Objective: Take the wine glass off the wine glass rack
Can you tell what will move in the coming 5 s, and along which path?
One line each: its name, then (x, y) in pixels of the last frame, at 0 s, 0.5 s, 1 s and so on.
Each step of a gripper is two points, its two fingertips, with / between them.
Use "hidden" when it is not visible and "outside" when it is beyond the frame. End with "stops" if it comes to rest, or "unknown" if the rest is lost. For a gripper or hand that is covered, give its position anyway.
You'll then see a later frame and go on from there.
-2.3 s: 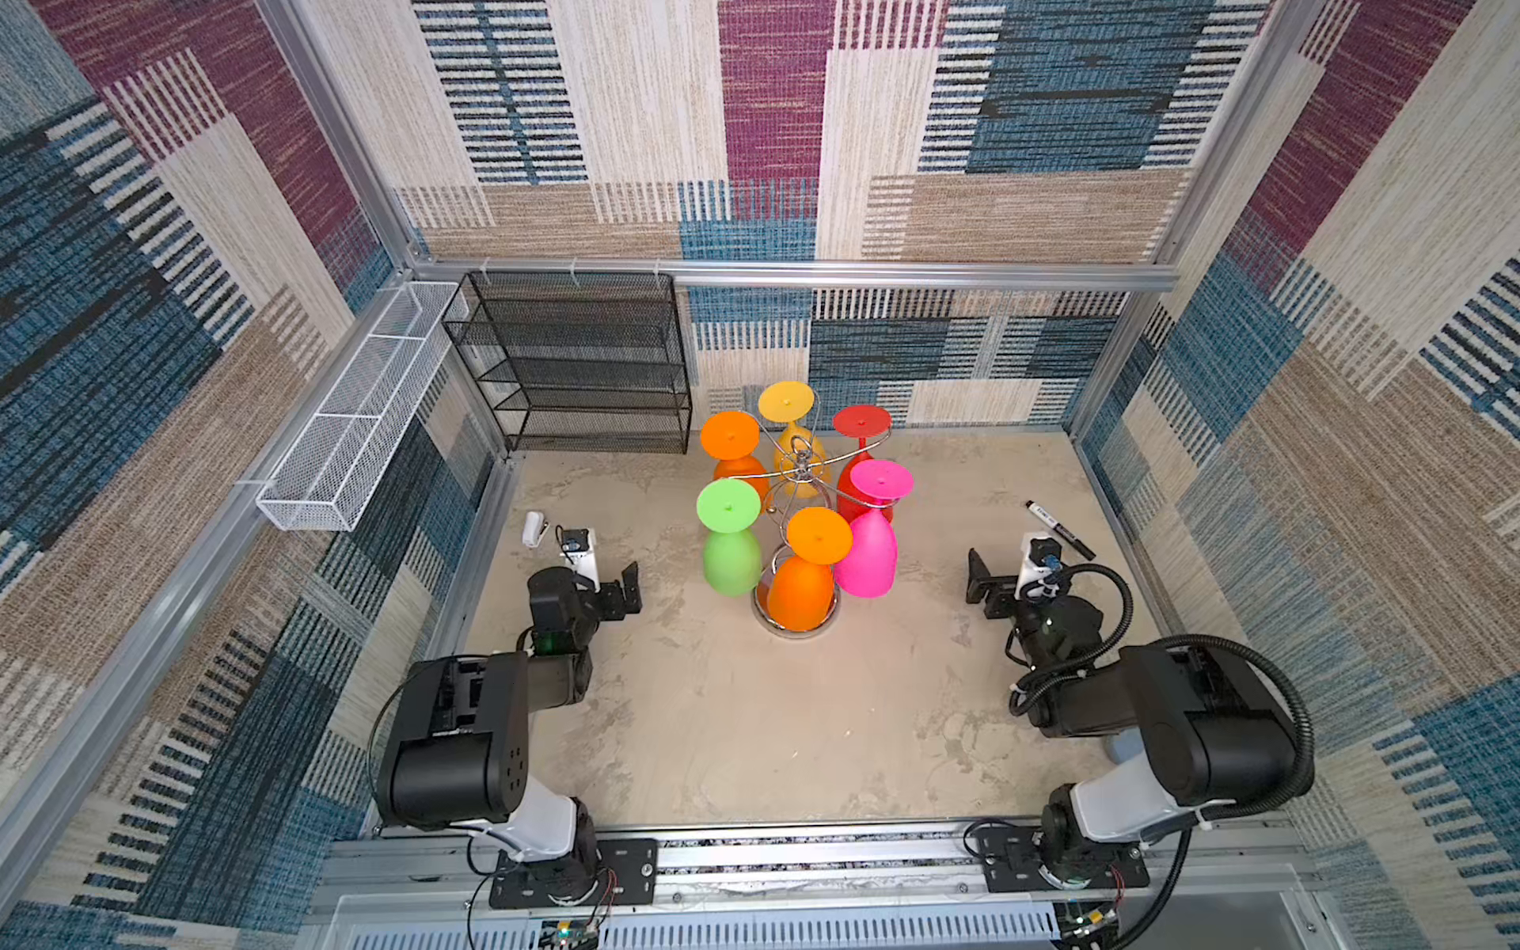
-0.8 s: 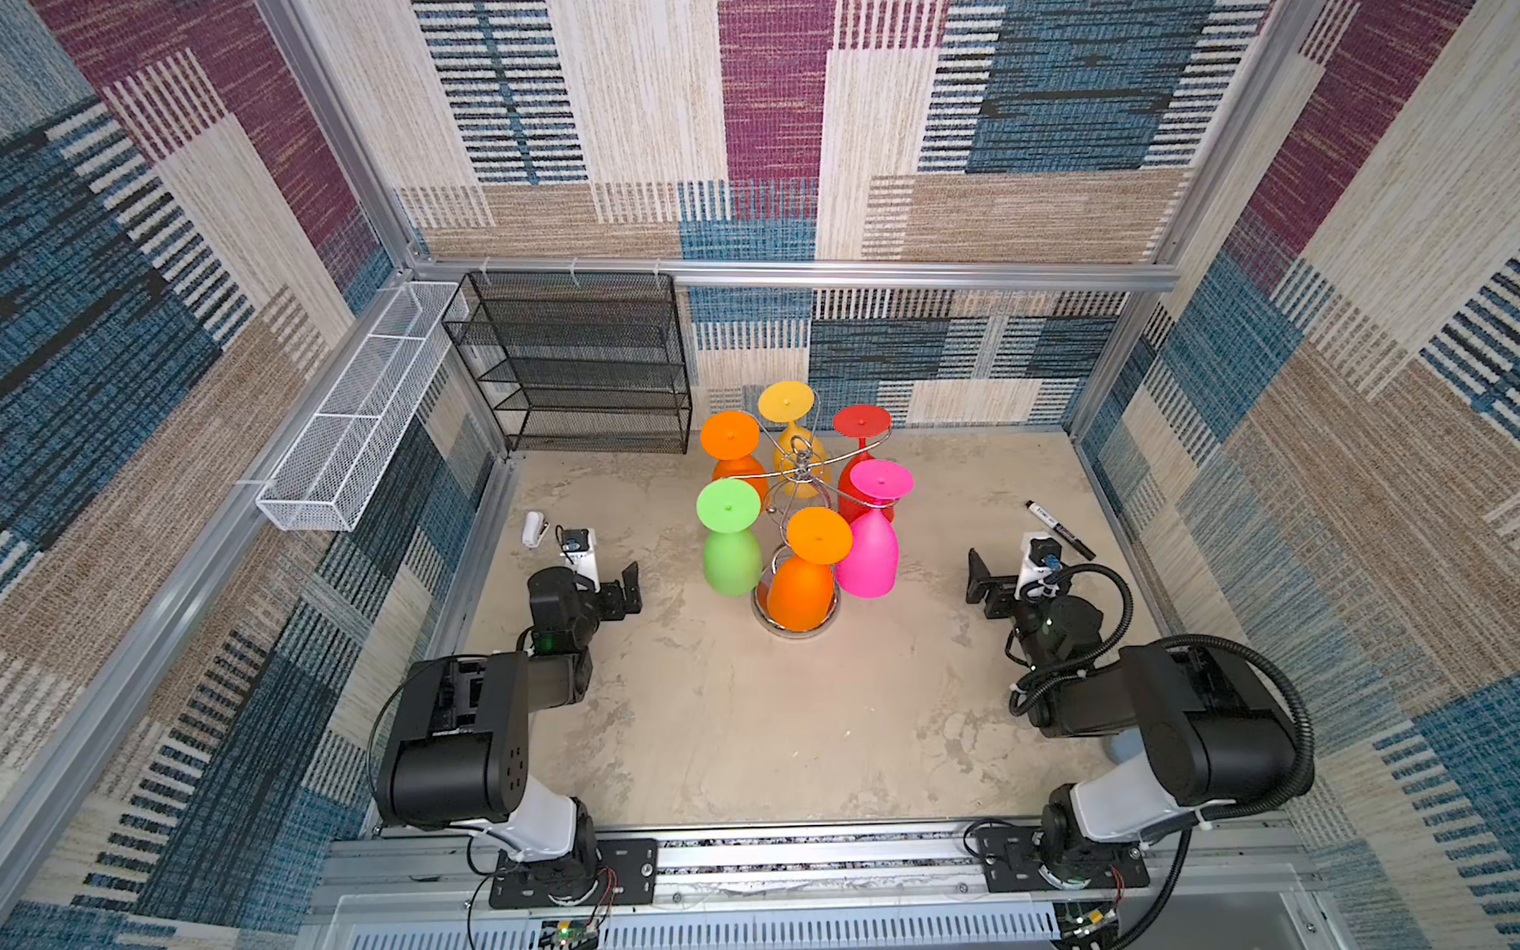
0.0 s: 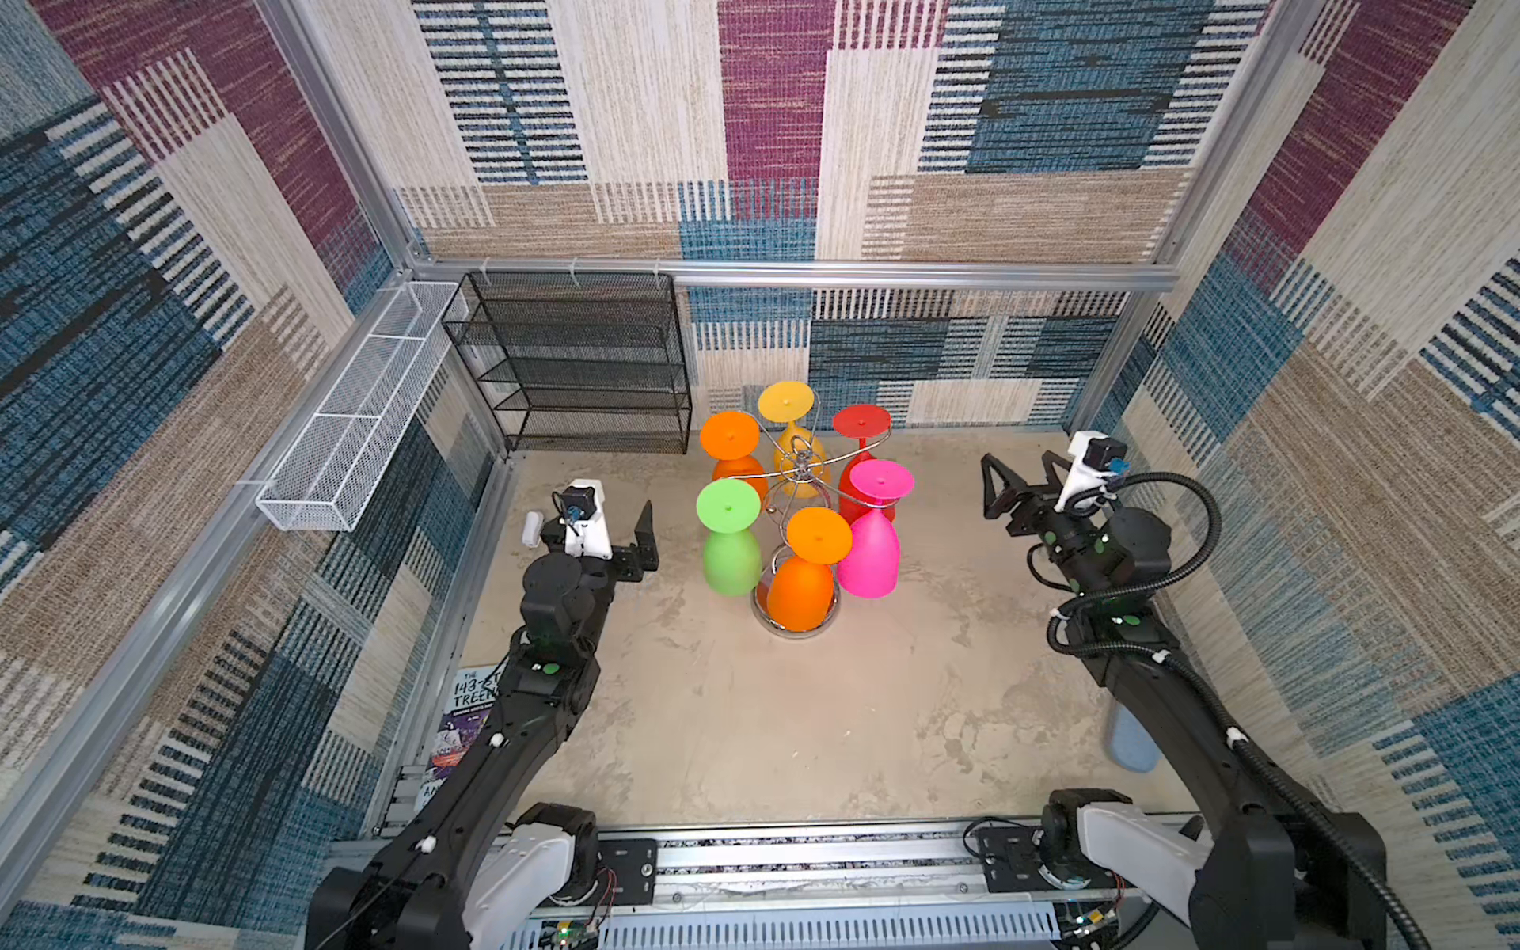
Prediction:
robot's left gripper: (584, 502)/(646, 505) (584, 507)/(646, 508) (595, 526)/(656, 529) stops
robot's right gripper: (986, 457)/(1043, 455) (964, 387)/(980, 389) (900, 397)/(908, 406) (879, 406)/(887, 414) (877, 404)/(884, 411) (878, 403)/(884, 410) (875, 408)/(880, 413) (869, 407)/(873, 411) (871, 411)/(872, 413) (870, 407)/(871, 408) (884, 407)/(885, 408)

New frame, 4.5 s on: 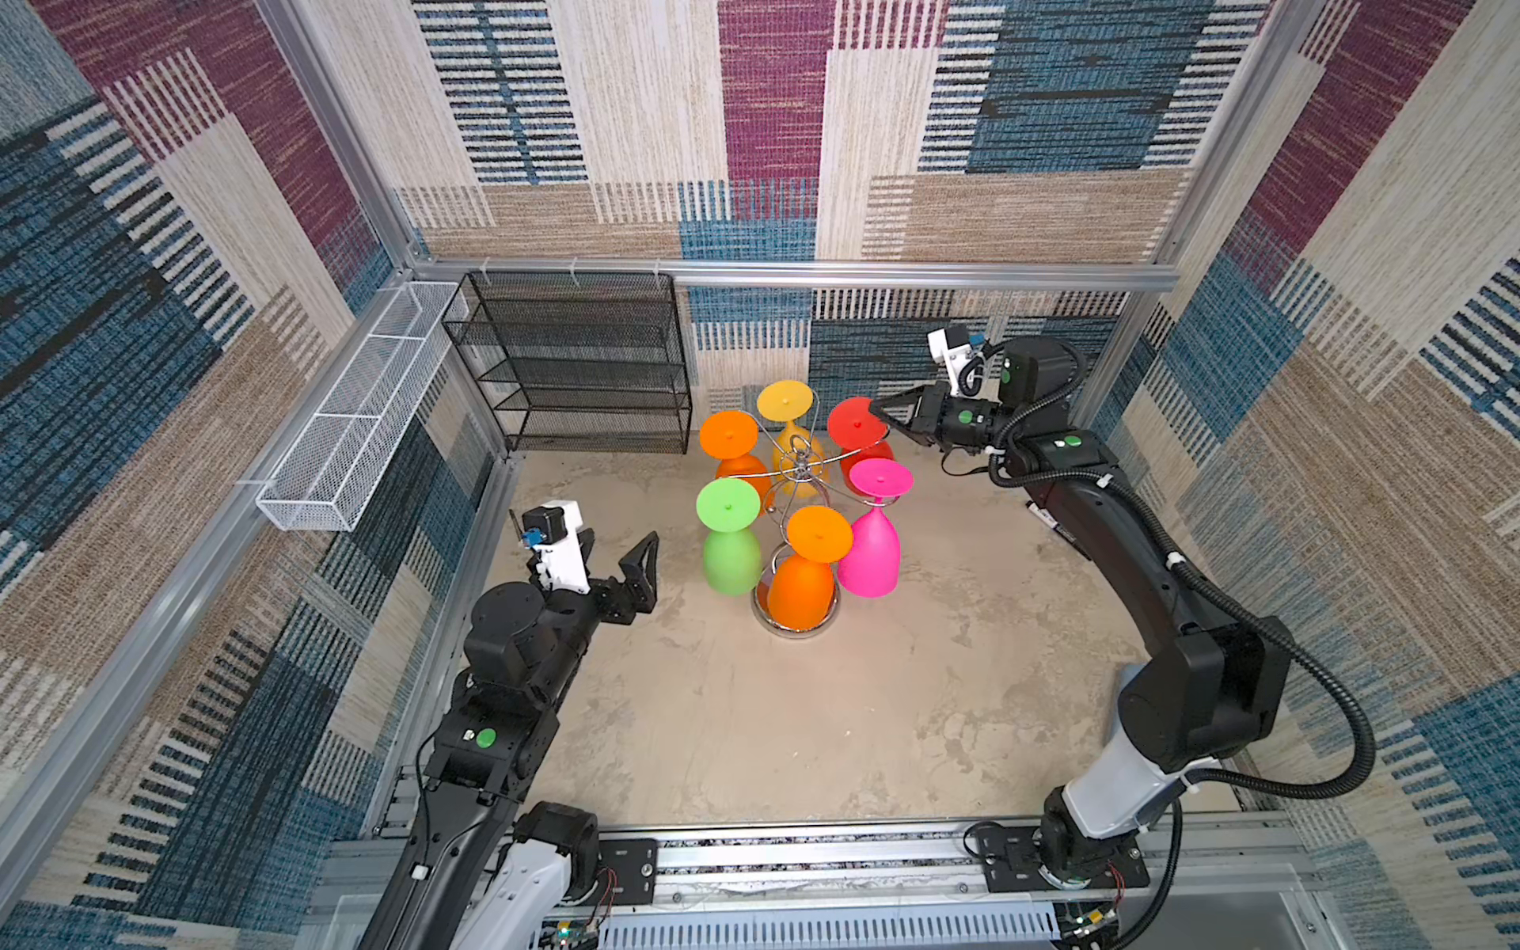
red wine glass: (862, 456) (867, 454) (873, 454) (874, 457) (860, 462) (847, 448) (867, 422) (907, 393) (951, 364) (882, 400) (824, 426)
robot's left gripper: (594, 532)/(655, 536) (593, 533)/(654, 537) (593, 534)/(654, 537) (594, 534)/(654, 538) (594, 535)/(655, 539) (594, 535)/(655, 539) (594, 535)/(654, 539) (593, 533)/(653, 537) (660, 466)/(706, 490) (742, 402)/(750, 430) (759, 398)/(754, 426)
robot's right gripper: (870, 407)/(871, 408) (884, 407)/(885, 408) (896, 403)/(896, 404) (900, 409)/(900, 410) (878, 411)/(878, 411) (865, 393)/(866, 394) (872, 366)/(873, 367) (954, 345)/(954, 346) (1026, 339)/(1026, 339) (958, 407)/(956, 405) (908, 434)/(906, 433)

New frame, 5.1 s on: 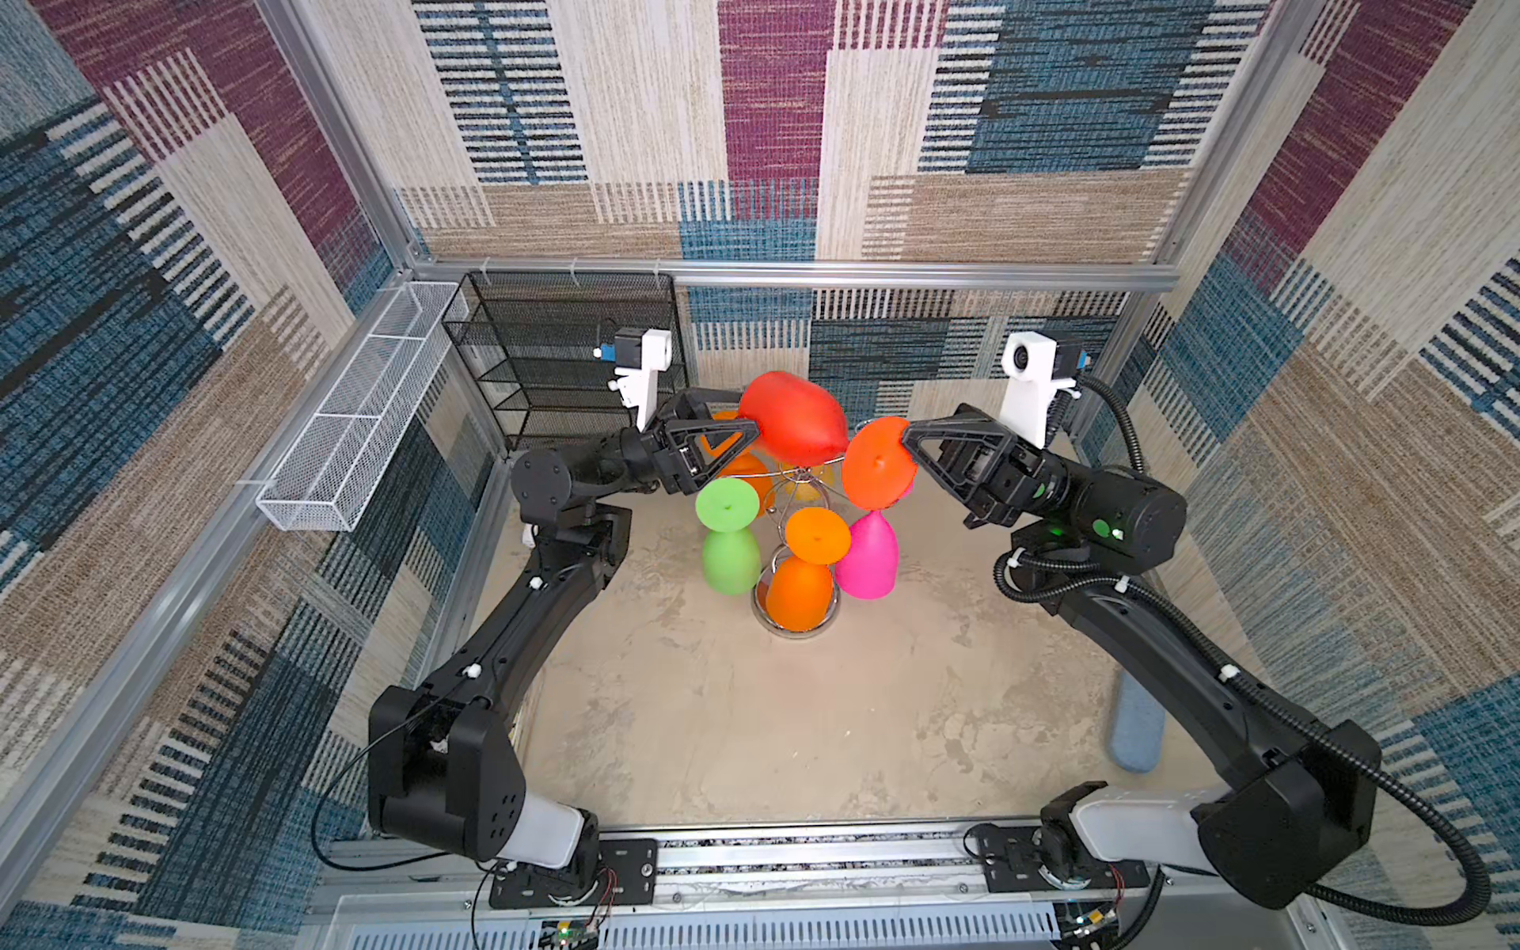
red wine glass: (815, 430) (804, 429) (790, 422) (791, 424) (816, 465) (845, 555) (853, 648) (836, 689) (824, 709) stops
robot's left gripper: (761, 400)/(756, 427) (757, 421)/(753, 435) (744, 433)/(742, 436) (751, 443)/(750, 446) (771, 464)/(771, 466) (820, 573)/(821, 576) (847, 680)/(848, 684) (832, 723)/(833, 727) (837, 739)/(838, 743) (834, 731)/(836, 738) (834, 683)/(843, 711)
robot's right gripper: (905, 434)/(904, 433) (904, 425)/(902, 424) (906, 380)/(901, 376) (908, 364)/(908, 353) (968, 380)/(1001, 381) (1002, 398)/(1050, 408) (1001, 428)/(1052, 441) (978, 448)/(1025, 459) (970, 453)/(1015, 463) stops

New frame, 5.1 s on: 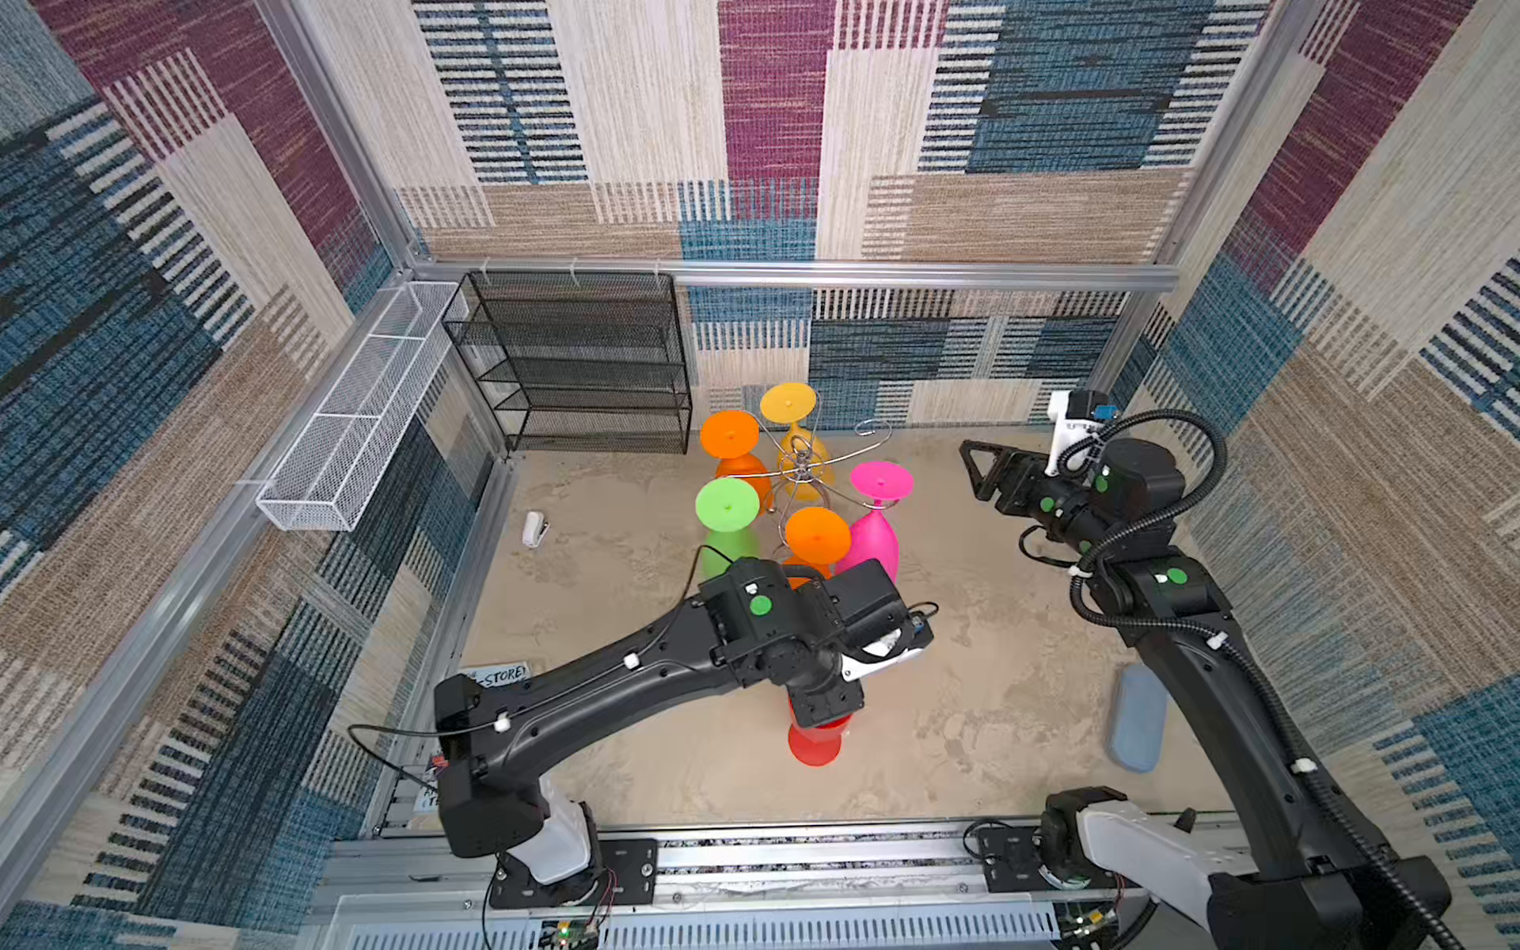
pink wine glass: (872, 539) (872, 539) (872, 539) (872, 539) (870, 536) (869, 524) (869, 508) (871, 500) (876, 503) (876, 512) (867, 513)
robot's left gripper: (829, 669)/(839, 698) (744, 604)/(764, 642) (668, 560)/(704, 591) (656, 556)/(695, 584) stops
robot's right gripper: (964, 445)/(1005, 453) (939, 466)/(957, 472) (928, 480)/(933, 488) (904, 482)/(907, 489) (896, 476)/(899, 481) (898, 474)/(899, 477) (898, 470)/(898, 471) (899, 466)/(899, 467) (906, 470)/(906, 471) (911, 480)/(911, 480) (893, 482)/(893, 483)

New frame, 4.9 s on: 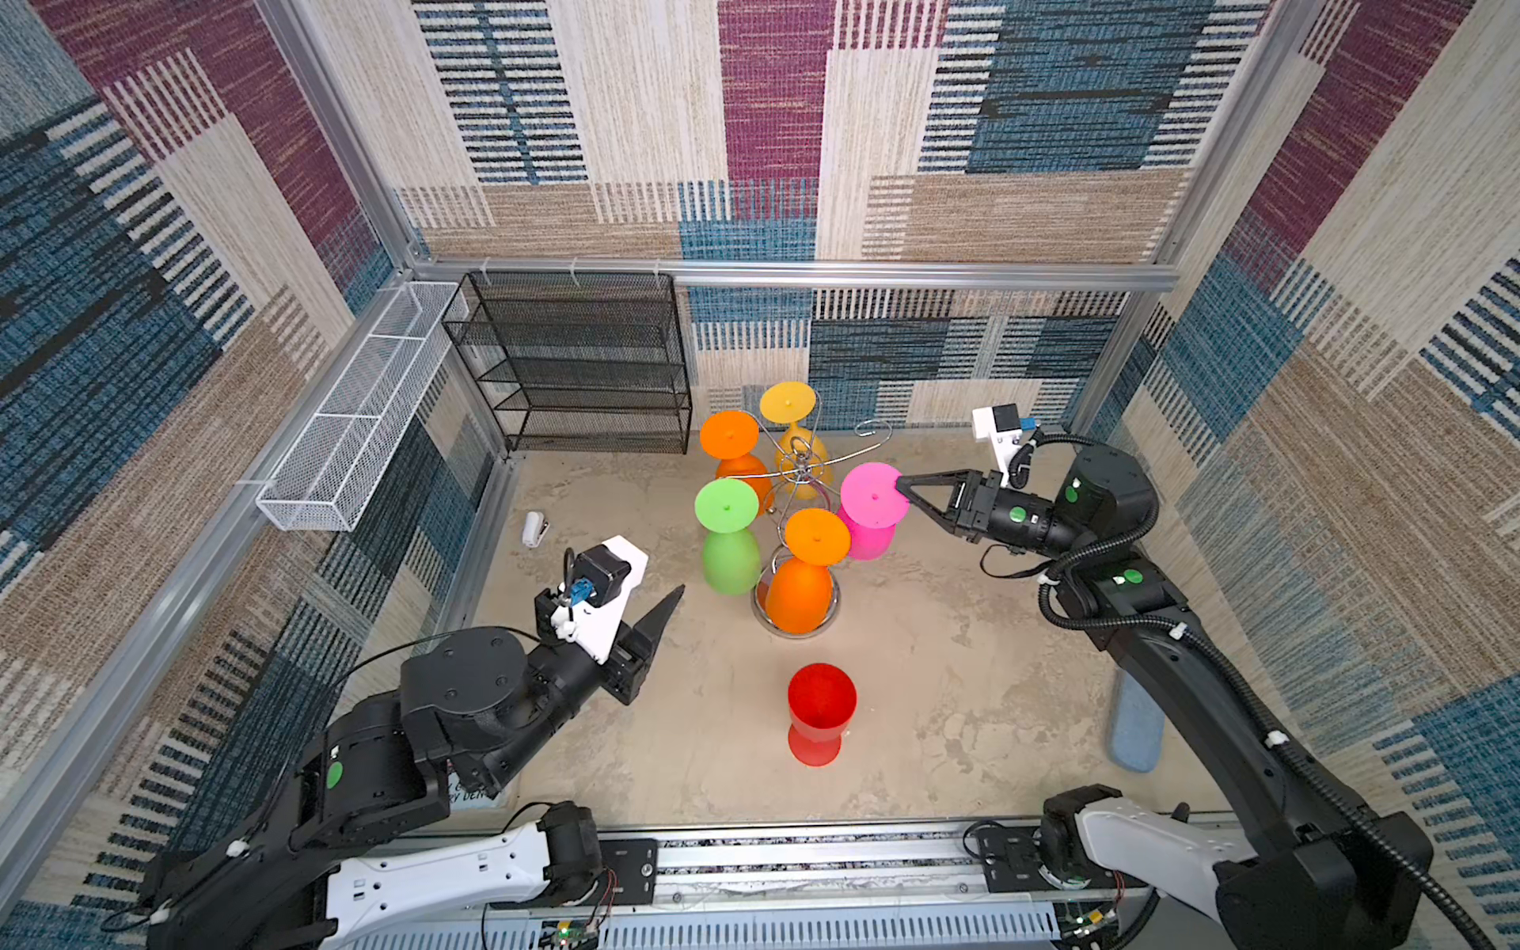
pink wine glass: (869, 515) (860, 502) (861, 484) (888, 470) (971, 429) (977, 407) (924, 383) (877, 386) (832, 398) (805, 397) (799, 400)
robot's left gripper: (649, 562)/(685, 589) (644, 563)/(680, 589) (640, 564)/(675, 590) (637, 565)/(672, 591) (669, 565)/(701, 594) (743, 510)/(772, 533) (783, 443)/(802, 462) (768, 393)/(773, 408) (762, 385)/(759, 400) (763, 391)/(758, 402) (755, 411)/(754, 412)
robot's right gripper: (897, 484)/(897, 484) (881, 468)/(881, 469) (879, 450)/(879, 450) (911, 437)/(911, 437) (1000, 411)/(1001, 412) (1014, 401)/(1014, 401) (1006, 382)/(1005, 382) (953, 400)/(952, 400) (929, 397)/(928, 397) (908, 385)/(907, 385) (913, 367)/(906, 367)

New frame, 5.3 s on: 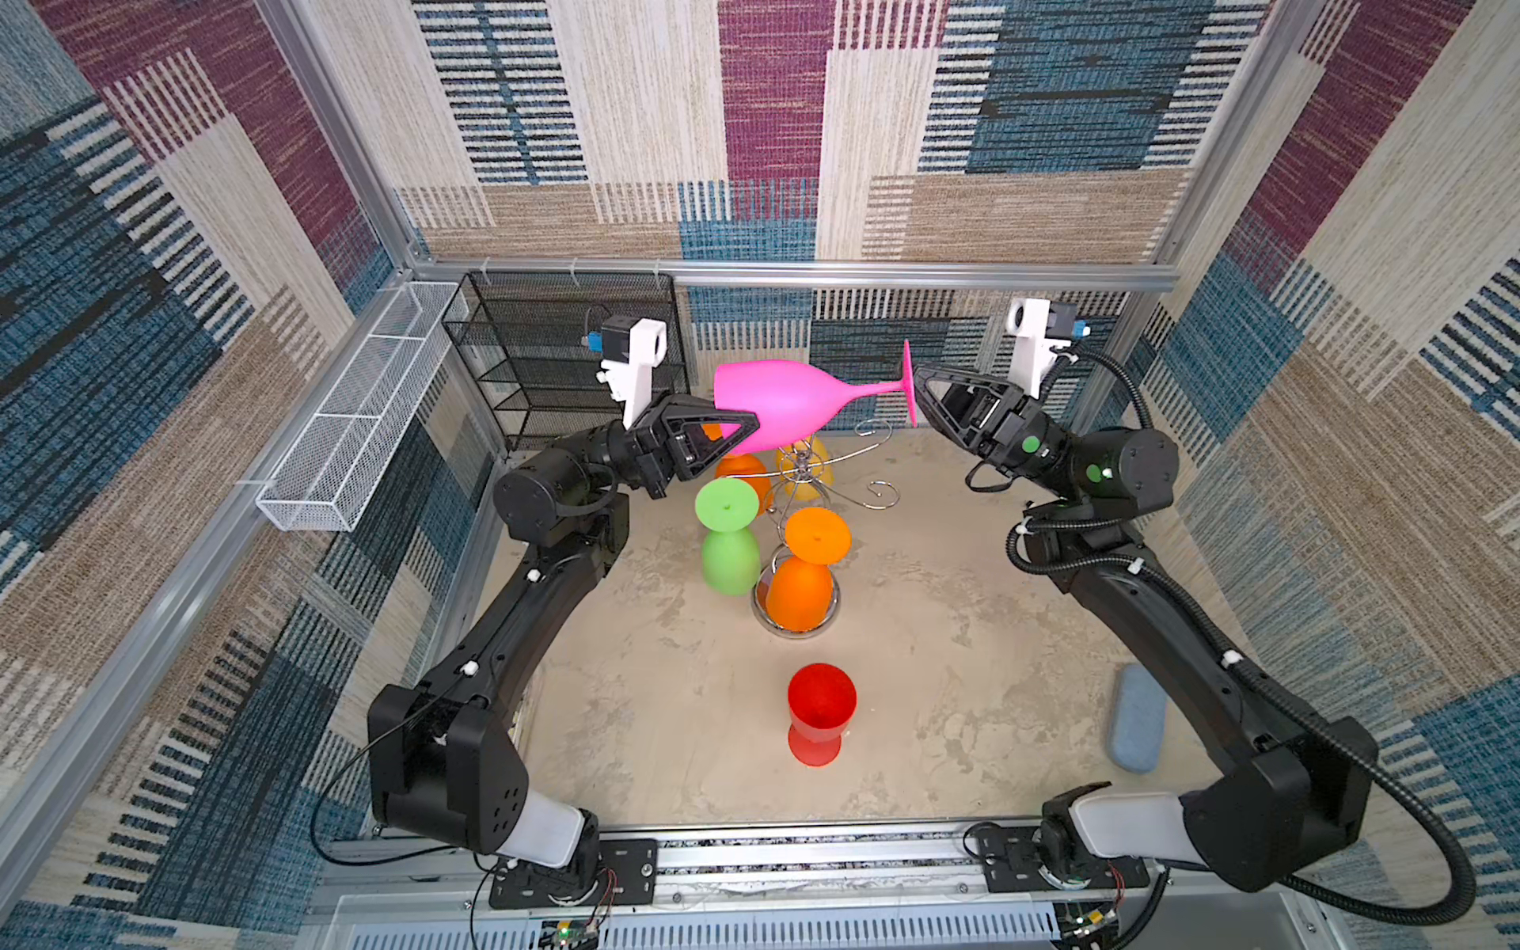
pink wine glass: (796, 401) (817, 406) (869, 459) (912, 568) (916, 633) (911, 661) (893, 672) stops
robot's left gripper: (756, 417)/(755, 419) (777, 424)/(777, 426) (851, 471)/(852, 474) (898, 585)/(899, 588) (917, 655)/(918, 658) (920, 684)/(921, 687) (910, 693)/(911, 696) (905, 676)/(912, 700) (933, 596)/(945, 629) (793, 505)/(824, 547) (675, 526)/(715, 561)
robot's right gripper: (917, 372)/(902, 364) (975, 367)/(985, 367) (1025, 388)/(1061, 401) (1049, 438)/(1091, 461) (1038, 456)/(1076, 477) (1030, 468)/(1067, 490) (1024, 474)/(1059, 495) (1019, 478)/(1054, 498) (1008, 465)/(1029, 481) (932, 487)/(938, 494) (868, 515)/(874, 521)

